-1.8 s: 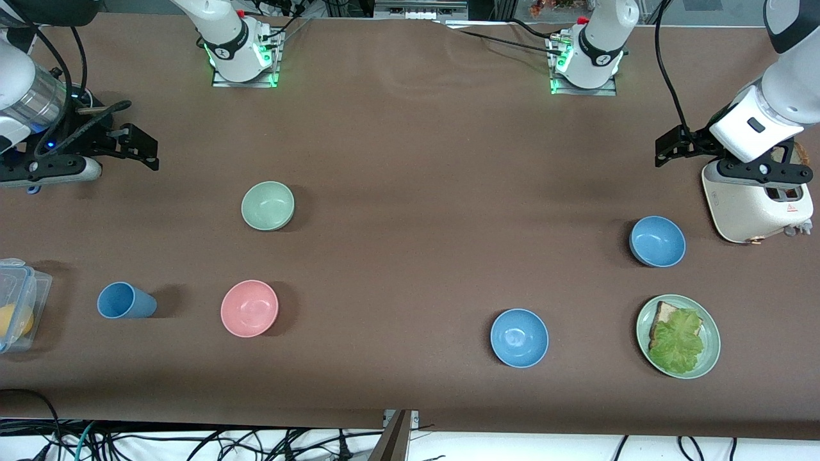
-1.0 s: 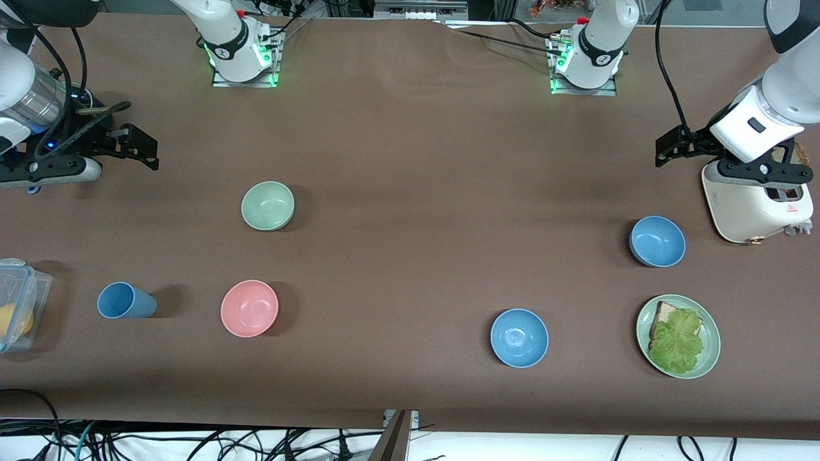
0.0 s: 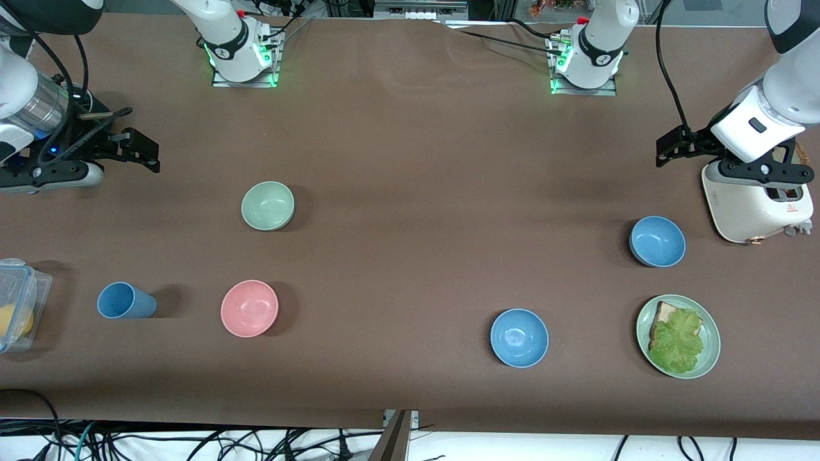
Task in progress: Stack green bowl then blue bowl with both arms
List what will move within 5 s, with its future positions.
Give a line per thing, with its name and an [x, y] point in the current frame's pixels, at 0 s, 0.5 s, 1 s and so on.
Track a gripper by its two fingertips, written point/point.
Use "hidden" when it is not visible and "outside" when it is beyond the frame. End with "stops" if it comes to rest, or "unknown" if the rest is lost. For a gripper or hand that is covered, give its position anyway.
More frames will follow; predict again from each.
green bowl: [268, 206] [268, 206] [268, 206] [268, 206] [268, 206] [268, 206] [268, 206] [268, 206] [268, 206] [275, 208] [343, 212]
robot's right gripper: [105, 173]/[156, 168] [104, 173]/[155, 168] [103, 173]/[153, 169] [102, 173]/[153, 169] [102, 173]/[152, 169] [133, 188]/[179, 182] [188, 216]/[227, 209] [227, 217]/[260, 211] [240, 213]/[262, 209] [252, 214]/[254, 214] [303, 214]/[305, 214]

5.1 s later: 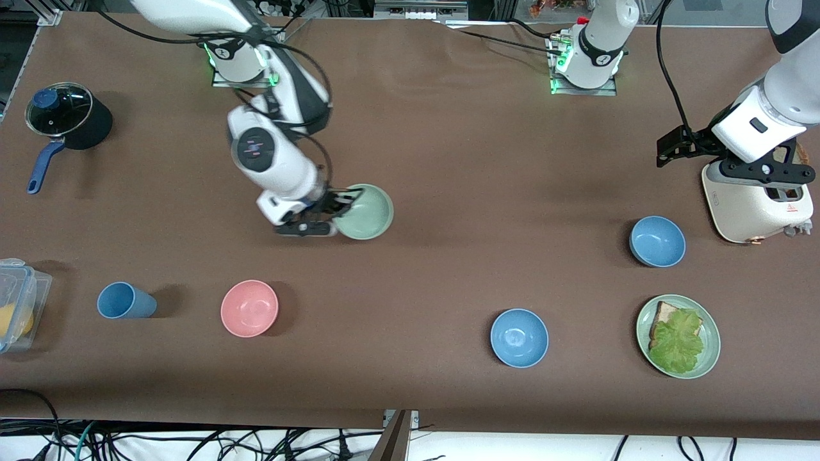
green bowl: [364, 213] [405, 216] stops
blue bowl: [657, 242] [657, 242] [657, 242] [657, 242] [657, 242] [657, 242] [657, 242] [658, 242] [659, 240] [638, 225] [537, 211]
robot's left gripper: [660, 162]/[709, 167] [660, 162]/[709, 167] [660, 162]/[709, 167] [665, 170]/[712, 173] [680, 189]/[724, 190] [693, 225]/[732, 227] [670, 247]/[703, 252] [669, 242]/[685, 245] [683, 246]/[685, 247] [663, 233]/[664, 234] [560, 212]/[562, 213]
robot's right gripper: [333, 213]/[335, 213] [389, 213]/[391, 214] [380, 219]/[392, 221] [289, 226]/[325, 233] [183, 193]/[226, 196] [126, 162]/[171, 164] [125, 161]/[171, 163] [113, 163]/[162, 162] [108, 166]/[157, 161] stops

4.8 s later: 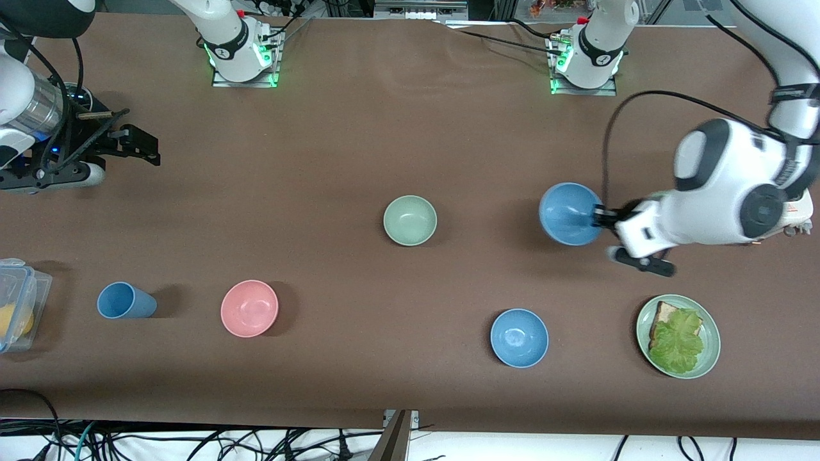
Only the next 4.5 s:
blue bowl: [571, 214] [460, 205] [417, 210] [409, 215] stops
robot's left gripper: [597, 221]/[599, 222] [480, 203]/[482, 204] [440, 214]/[442, 214] [433, 218]/[435, 218] [425, 220]/[440, 222] [449, 224]/[487, 227] [565, 226]/[611, 225] [665, 205]/[714, 205] [658, 182]/[705, 181] [656, 181]/[704, 181]

